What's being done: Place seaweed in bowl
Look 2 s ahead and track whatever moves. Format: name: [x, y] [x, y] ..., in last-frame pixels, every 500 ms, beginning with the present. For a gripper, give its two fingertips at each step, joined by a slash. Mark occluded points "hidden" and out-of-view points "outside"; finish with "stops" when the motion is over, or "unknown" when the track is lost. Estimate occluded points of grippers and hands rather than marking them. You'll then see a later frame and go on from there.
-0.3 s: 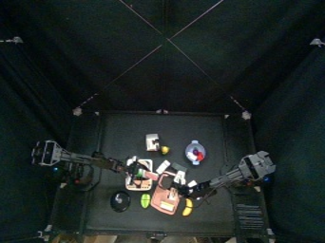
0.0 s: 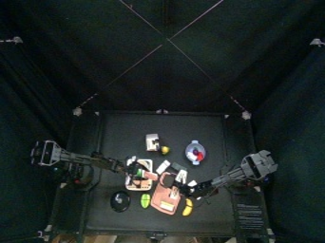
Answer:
right gripper: [170, 190]/[177, 177] [179, 181]/[188, 169] [187, 171]/[198, 160] [189, 161]/[201, 152] [190, 156]/[202, 149]

